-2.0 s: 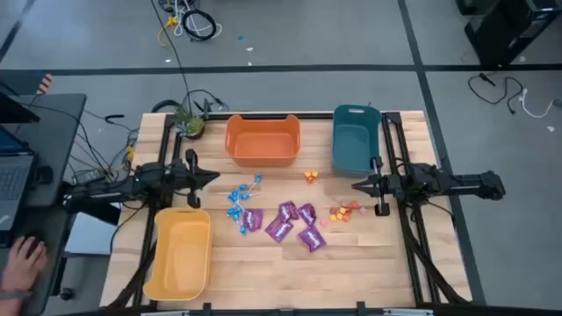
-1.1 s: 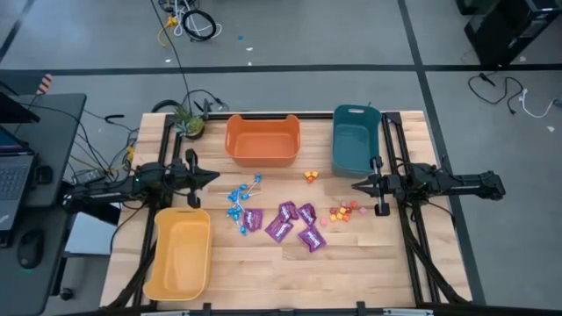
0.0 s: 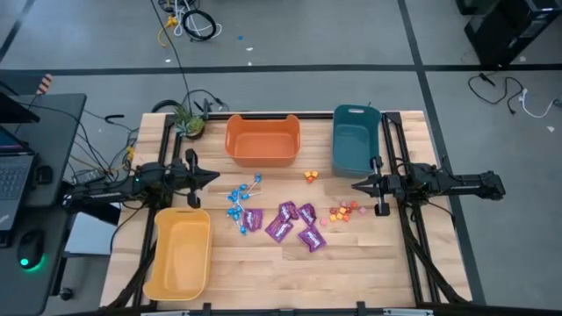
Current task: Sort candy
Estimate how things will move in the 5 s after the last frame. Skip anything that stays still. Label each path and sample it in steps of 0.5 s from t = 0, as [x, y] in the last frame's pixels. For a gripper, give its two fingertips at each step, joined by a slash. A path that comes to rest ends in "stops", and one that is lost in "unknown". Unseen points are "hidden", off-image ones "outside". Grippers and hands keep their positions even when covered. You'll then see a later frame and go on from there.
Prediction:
robot's left gripper: [219, 175]/[219, 176] [210, 166]/[210, 167] [201, 161]/[201, 162] [202, 165]/[202, 165] [212, 165]/[212, 165] [215, 154]/[215, 154] [230, 157]/[230, 157] [234, 182]/[234, 182] [239, 183]/[239, 183] [241, 188]/[241, 188] [242, 194]/[242, 194]
robot's right gripper: [352, 188]/[352, 187] [361, 177]/[361, 177] [369, 179]/[369, 178] [385, 170]/[385, 169] [384, 156]/[384, 156] [380, 149]/[380, 149] [365, 145]/[365, 145] [356, 146]/[356, 146] [351, 145]/[351, 145] stops

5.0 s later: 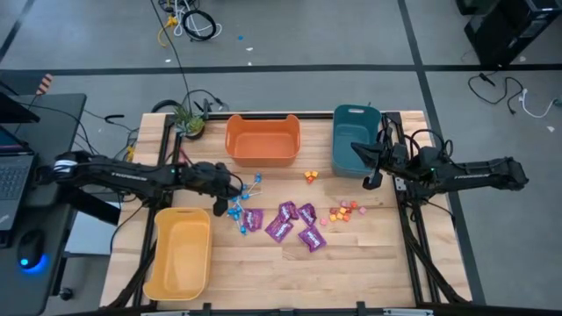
robot's left gripper: [242, 194]/[242, 194] [239, 195]/[239, 196] [231, 193]/[231, 193] [228, 192]/[228, 192] stops

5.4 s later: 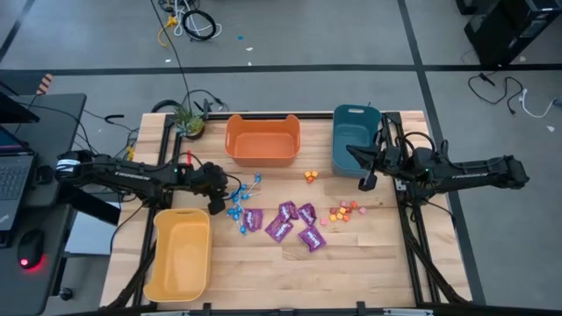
blue lollipop: [232, 193] [232, 193] [232, 193] [232, 193] [232, 193] [232, 190] [232, 188] [234, 187] [236, 186] [239, 182] [242, 177]
blue lollipop: [242, 189] [242, 189] [242, 189] [242, 189] [242, 187] [241, 179] [241, 170] stops
robot's left gripper: [228, 189]/[229, 195] [226, 189]/[228, 195] [226, 190]/[228, 196] [226, 190]/[227, 196] [225, 191]/[227, 197] [226, 191]/[228, 196] [226, 192]/[226, 192] [229, 191]/[229, 191] [232, 189]/[232, 189] [233, 185]/[233, 185] [237, 180]/[237, 180]

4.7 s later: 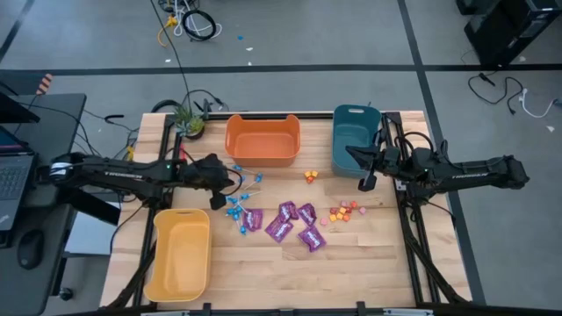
blue lollipop: [240, 180] [244, 175] [246, 172] [244, 164] [241, 147] [239, 138] [238, 137] [239, 137] [241, 138] stops
robot's left gripper: [234, 183]/[234, 183] [240, 178]/[240, 178] [243, 177]/[243, 177] [241, 166]/[241, 166] [237, 149]/[237, 149] [235, 143]/[235, 143] [236, 145]/[236, 145] stops

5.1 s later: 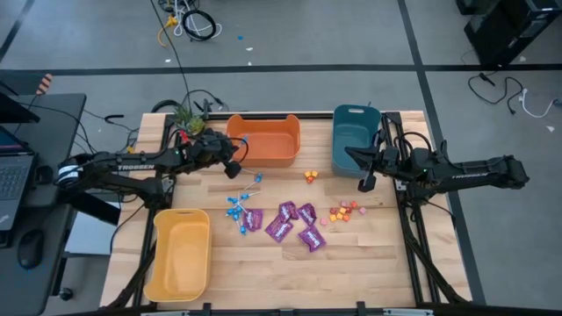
blue lollipop: [243, 140] [241, 142] [241, 142] [241, 142] [241, 142] [241, 142] [246, 142] [253, 140] stops
robot's left gripper: [238, 148]/[238, 148] [238, 149]/[238, 149] [238, 148]/[238, 148] [238, 147]/[238, 148] [238, 147]/[238, 147] [238, 147]/[238, 147] [237, 146]/[239, 148] [237, 146]/[239, 148] [239, 143]/[241, 146] [245, 139]/[247, 142] [252, 159]/[253, 162]

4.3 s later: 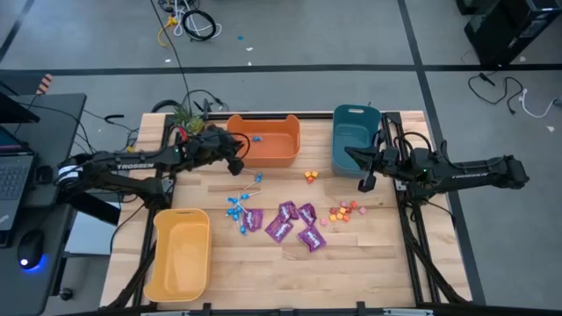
robot's left gripper: [243, 142]/[245, 145] [250, 147]/[252, 150] [249, 173]/[250, 177] [245, 185]/[245, 189] [244, 184]/[245, 187] stops

